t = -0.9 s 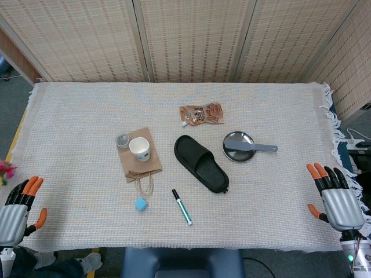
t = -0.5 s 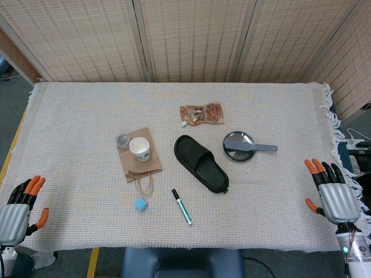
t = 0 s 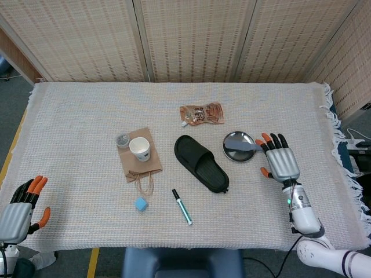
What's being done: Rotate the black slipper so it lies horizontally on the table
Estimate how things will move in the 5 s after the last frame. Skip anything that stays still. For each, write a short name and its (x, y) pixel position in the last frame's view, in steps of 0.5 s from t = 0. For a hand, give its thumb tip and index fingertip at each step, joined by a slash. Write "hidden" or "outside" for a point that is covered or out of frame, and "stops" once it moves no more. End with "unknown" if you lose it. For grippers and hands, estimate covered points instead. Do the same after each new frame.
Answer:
grey long-handled brush: (250, 147) (250, 147) (250, 147) (251, 148) (250, 149) (248, 148) (251, 140) (249, 133) (243, 129) (232, 132) (225, 134)
left robot hand: (48, 208)/(46, 178) (45, 207)/(42, 178) (41, 206)/(38, 176) (42, 205)/(38, 175) (42, 206)/(39, 177) (43, 207)/(41, 177) (54, 210)/(54, 180) (109, 210)/(120, 185) (154, 209)/(172, 188) (179, 206)/(197, 188) (190, 202)/(208, 185)
right robot hand: (261, 168)/(256, 140) (242, 159)/(240, 137) (239, 153)/(238, 134) (238, 153)/(240, 134) (237, 152)/(238, 136) (236, 152)/(235, 136) (238, 145)/(237, 129) (237, 137)/(236, 120) (231, 134)/(230, 116) (220, 137)/(218, 119) (213, 139)/(211, 121)

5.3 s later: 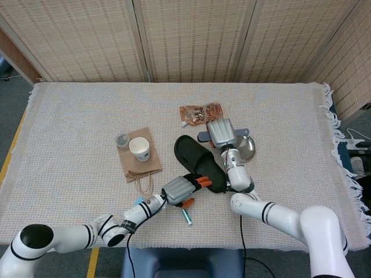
black slipper: (201, 164) (201, 164) (197, 164) (195, 164) stops
grey long-handled brush: (223, 135) (219, 141) (214, 143) (214, 144) (208, 145) (208, 145) (209, 145) (214, 141) (237, 133) (261, 137) (262, 145)
left robot hand: (194, 199)/(212, 182) (193, 200)/(211, 184) (193, 200)/(212, 185) (194, 200)/(212, 184) (193, 199)/(212, 183) (193, 198)/(212, 182) (193, 197)/(211, 182) (190, 195)/(209, 179) (176, 188)/(195, 170) (115, 181)/(126, 158) (76, 180)/(79, 154)
right robot hand: (211, 140)/(208, 123) (208, 147)/(203, 130) (203, 148)/(198, 133) (203, 149)/(198, 134) (197, 150)/(192, 135) (197, 150)/(191, 135) (198, 150)/(192, 135) (203, 146)/(197, 131) (224, 140)/(218, 125) (243, 145)/(239, 132) (243, 150)/(238, 138)

